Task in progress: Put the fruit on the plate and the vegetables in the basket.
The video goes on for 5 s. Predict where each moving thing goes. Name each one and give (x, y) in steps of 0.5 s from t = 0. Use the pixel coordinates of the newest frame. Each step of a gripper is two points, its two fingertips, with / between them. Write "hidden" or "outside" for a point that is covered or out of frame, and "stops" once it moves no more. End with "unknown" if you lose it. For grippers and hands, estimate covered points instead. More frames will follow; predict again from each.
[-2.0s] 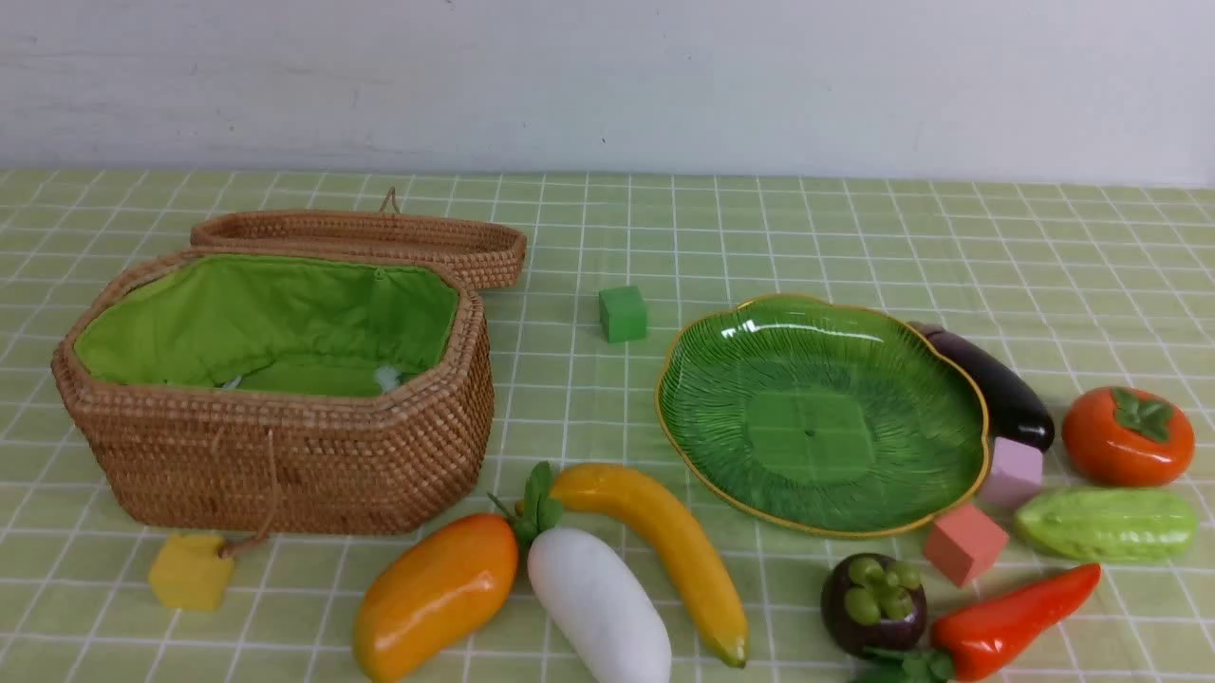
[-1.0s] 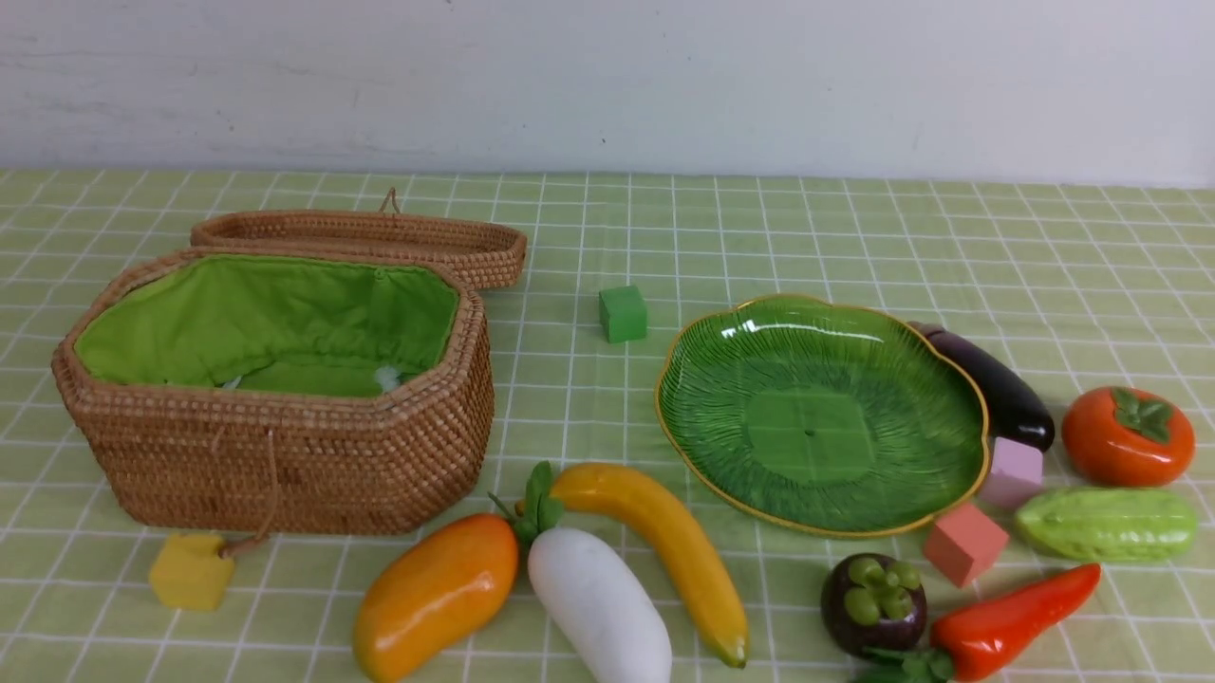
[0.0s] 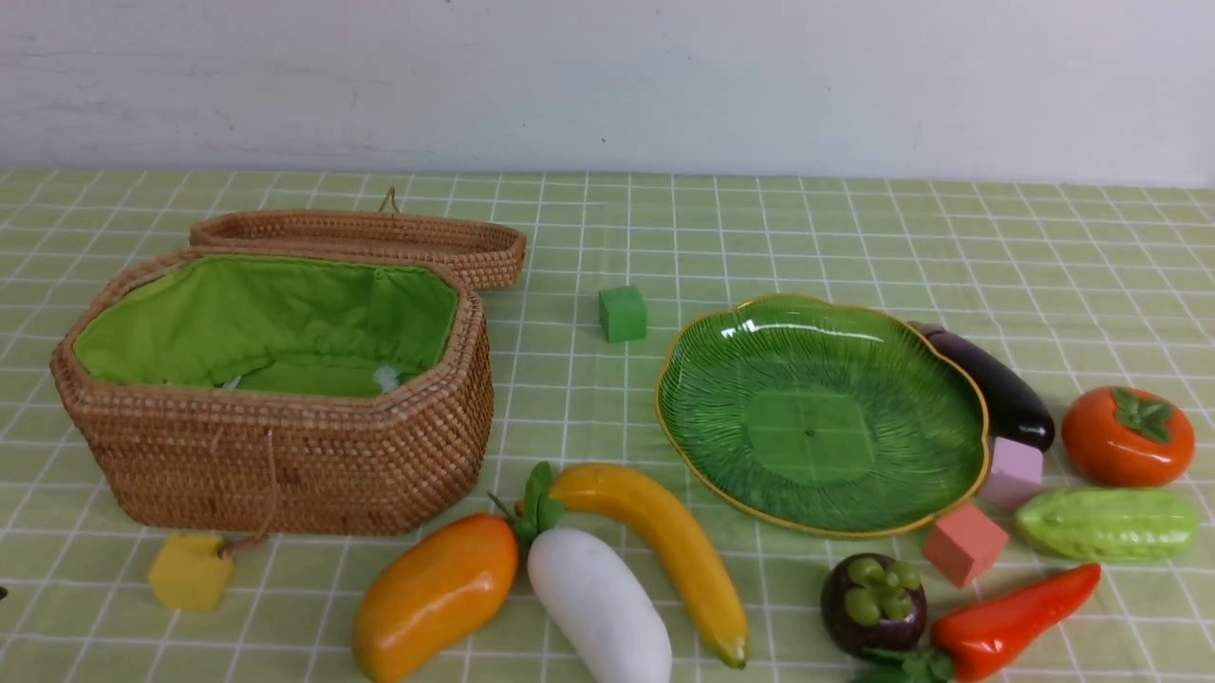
orange mango: (437, 594) (437, 594) (437, 594) (436, 594) (435, 592) (429, 604) (508, 546) (760, 395) (811, 362) (797, 416) (796, 417)
robot's left gripper: outside (153, 590)/(153, 590) (345, 601)/(345, 601) (368, 582)/(428, 630) (385, 569)/(457, 632) (382, 597)/(440, 654) (385, 597)/(451, 672) (739, 359)/(818, 404) (758, 365)/(826, 402) (746, 354)/(823, 393) (634, 322)/(634, 322)

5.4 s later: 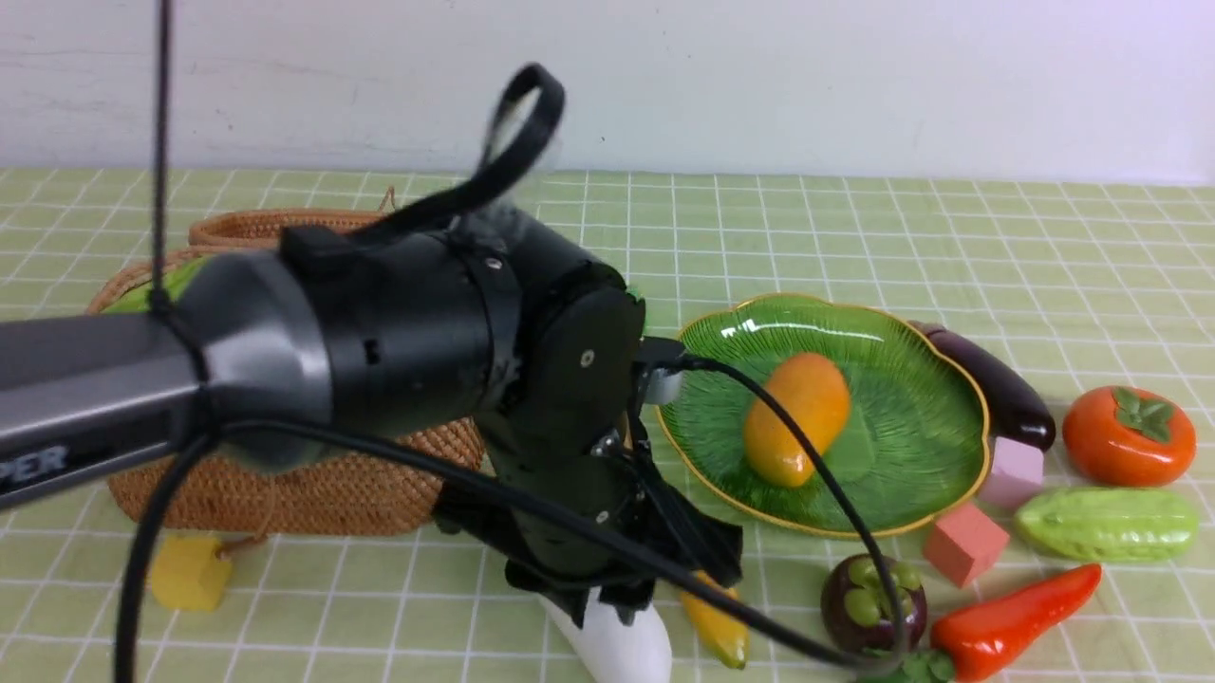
white radish: (596, 601) (578, 604) (560, 607) (523, 547) (355, 365) (243, 290) (238, 336) (247, 392) hidden (247, 393) (247, 393)
robot's left gripper: (585, 600)/(627, 608) (550, 625)/(657, 623) (507, 662)/(589, 666) (523, 598)/(620, 631) (284, 329)/(341, 397) (207, 298)/(242, 363) (191, 271)/(248, 360) (447, 368)/(447, 368) (655, 587)/(726, 605) (650, 580)/(741, 596) (620, 602)/(668, 615)
robot's right gripper: outside outside outside outside outside outside/(1130, 681) outside outside outside outside outside

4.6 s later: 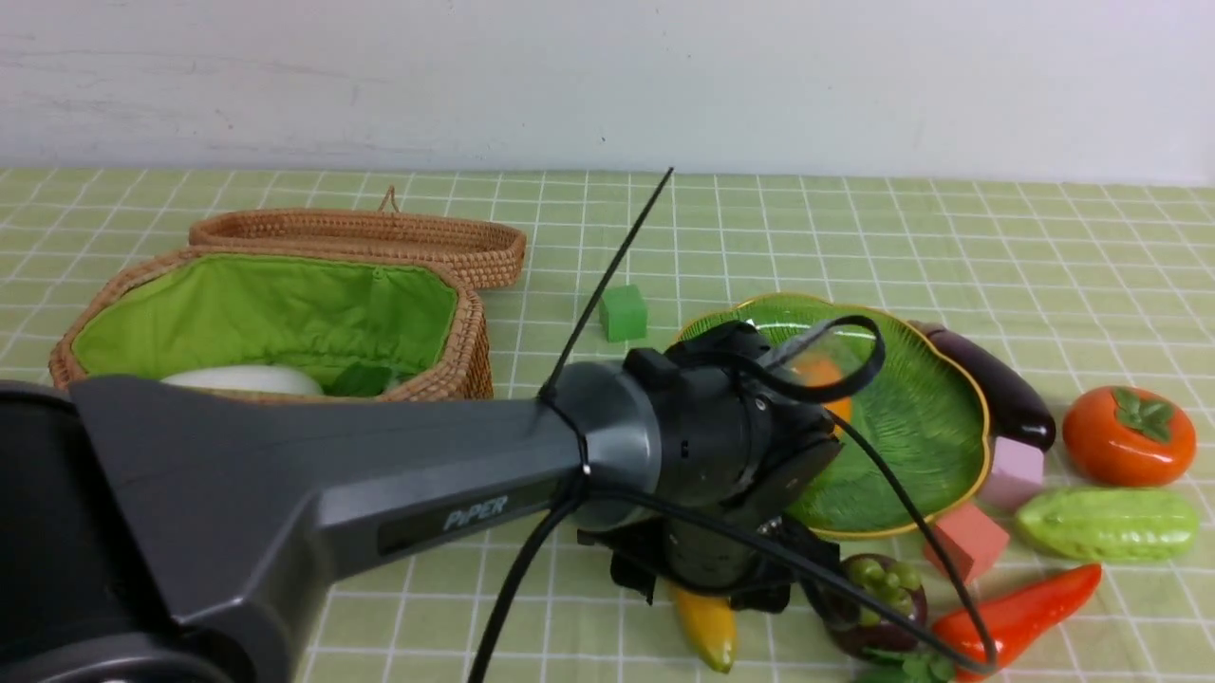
orange mango: (801, 417) (801, 417) hidden (801, 421) (762, 400) (747, 394) (764, 408) (780, 419) stops
yellow banana: (676, 548) (649, 556) (807, 408) (895, 394) (873, 408) (837, 421) stops
robot's left gripper: (659, 580)/(738, 594) (603, 597)/(653, 611) (755, 447)/(802, 483) (907, 406)/(942, 443) (885, 392)/(945, 461) (826, 236)/(829, 237) (378, 510)/(378, 510) (309, 630)/(309, 630) (452, 674)/(452, 674) outside outside
robot's right gripper: outside outside outside outside outside outside (1158, 663)/(1164, 660) (929, 614)/(984, 597) (835, 618)/(939, 599) (814, 608)/(909, 590) (813, 612)/(900, 595)

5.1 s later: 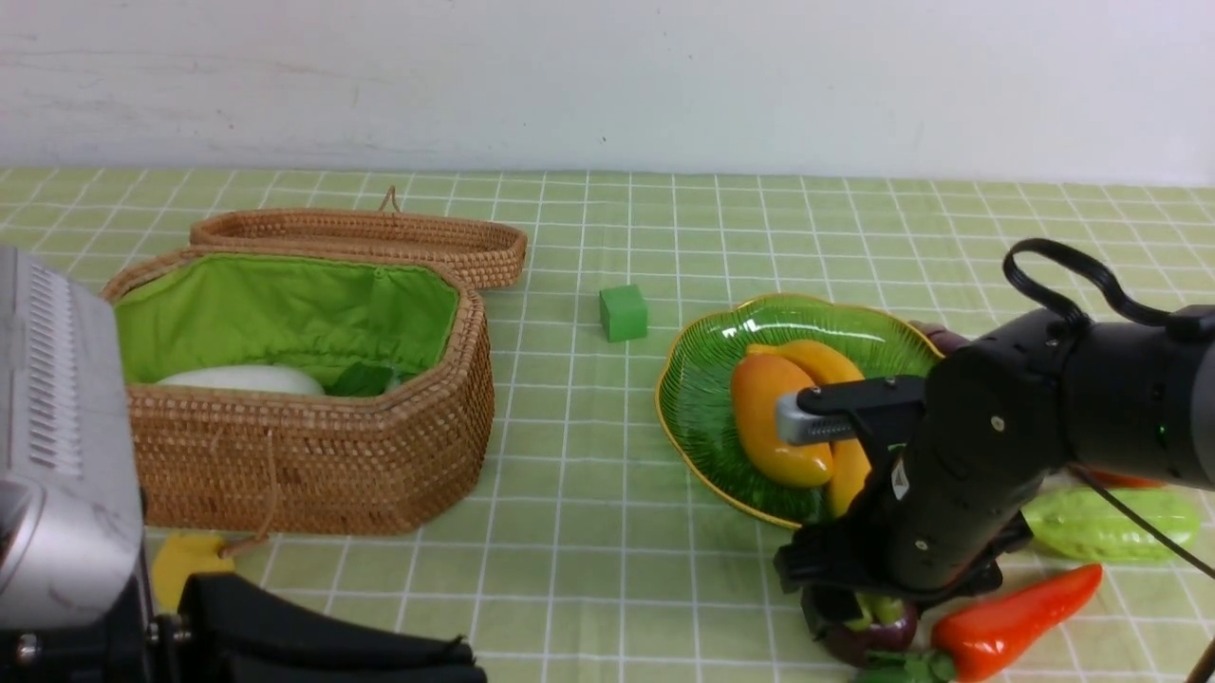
dark purple mangosteen: (864, 613) (853, 501) (897, 366) (909, 417) (913, 456) stops
red-orange carrot with leaves: (1004, 624) (1020, 633) (1021, 634) (1021, 634) (1021, 634) (1021, 634) (1042, 651) (1056, 663) (1075, 668) (955, 552) (704, 327)
robot's left gripper: outside (457, 660)/(457, 660) (458, 637)/(458, 637) (457, 638)/(458, 639) (446, 666)/(446, 667) (423, 641)/(424, 644) (419, 655)/(420, 659) (418, 657)/(420, 662) (418, 657)/(420, 664) (421, 645)/(424, 654) (294, 413)/(300, 419)
robot's right gripper: (811, 616)/(898, 598) (796, 524)/(882, 511) (850, 367)/(925, 364) (889, 342)/(979, 334) (1110, 473)/(1117, 472) (1026, 624)/(1127, 665) (1001, 628)/(1084, 668) (1016, 648)/(1071, 675) (1023, 664)/outside (1044, 643)/(1105, 664) (789, 315)/(840, 309)

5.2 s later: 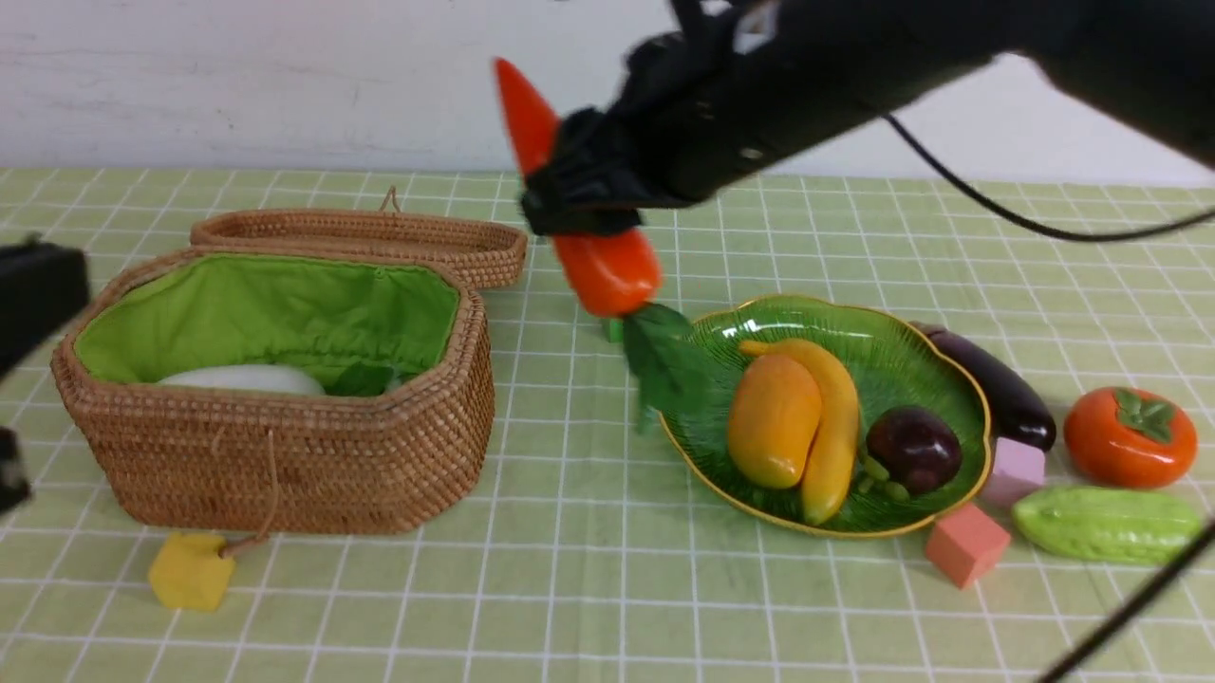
red-orange carrot with leaves: (587, 222) (466, 270) (346, 318) (273, 347) stops
light green gourd: (1107, 524) (1107, 524) (1107, 524) (1107, 524) (1107, 524) (1107, 524) (1107, 524) (1107, 524) (1113, 537) (1128, 546) (1016, 468)
robot's left gripper: (63, 274)/(71, 276) outside outside (164, 392)/(165, 392) (419, 606)/(420, 606) (425, 617)/(425, 618) (424, 619)/(424, 620) (420, 626)/(420, 626) (420, 623)/(420, 623) (421, 617)/(421, 618) (356, 551)/(356, 552)
robot's right gripper: (530, 210)/(577, 189) (232, 184)/(272, 147) (223, 295)/(287, 206) (545, 192)/(558, 177) (1161, 317)/(1162, 316) (1180, 446)/outside (1078, 526)/(1129, 476) (1101, 545)/(1107, 472) (1072, 588)/(1072, 522) (1069, 602)/(1075, 550) (1035, 513)/(1089, 486)

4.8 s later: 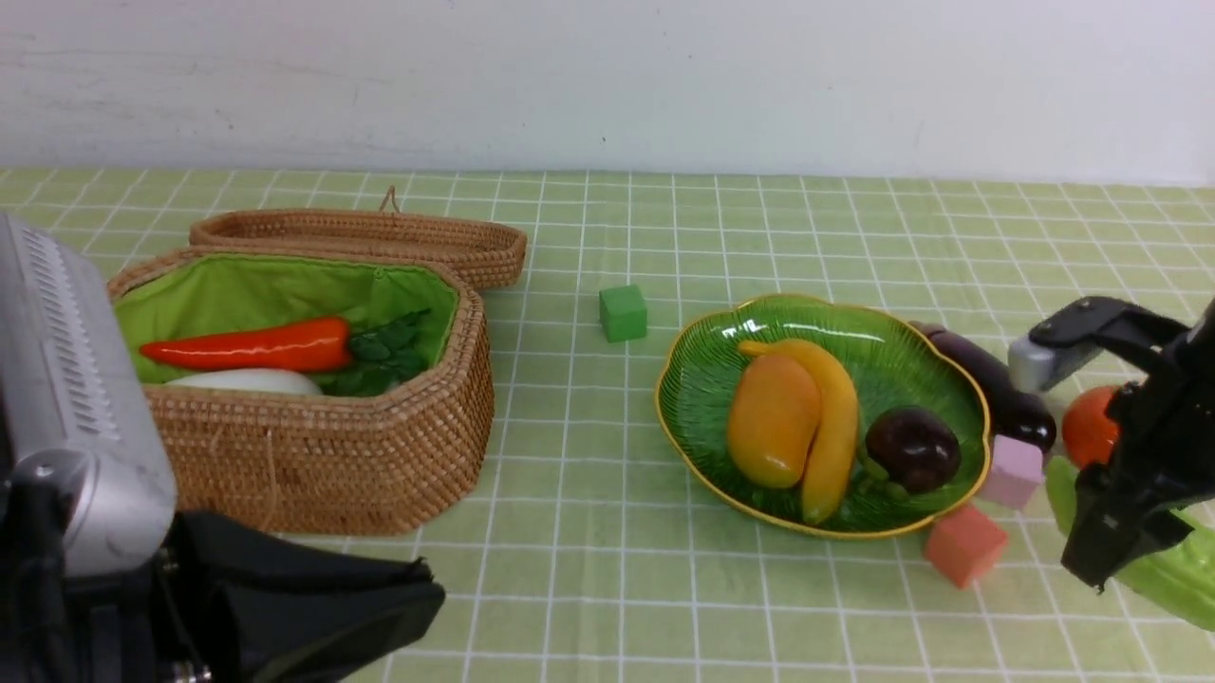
light green gourd: (1145, 548) (822, 347) (411, 221) (338, 370) hidden hidden hidden hidden hidden hidden hidden
orange persimmon: (1128, 436) (1128, 436) (1128, 436) hidden (1128, 436) (1128, 436) (1128, 436) (1107, 421) (1082, 404) (1076, 402) (1132, 305)
robot's left gripper: (412, 602)/(412, 602) (67, 355)/(67, 355) outside outside (50, 428)/(50, 428) (227, 533)/(227, 533) (227, 533)/(227, 533) (227, 533)/(227, 533) (227, 528)/(227, 528) (227, 518)/(227, 518) (222, 513)/(222, 513)
robot's right gripper: (1079, 570)/(1116, 534) (715, 345)/(772, 307) (277, 221)/(340, 169) (238, 267)/(321, 201) (536, 216)/(564, 186) (1142, 181)/(1154, 178) (1178, 376)/outside (1110, 405)/(1195, 440) (1067, 396)/(1138, 433) (1056, 395)/(1116, 427) (1095, 292)/(1167, 316)

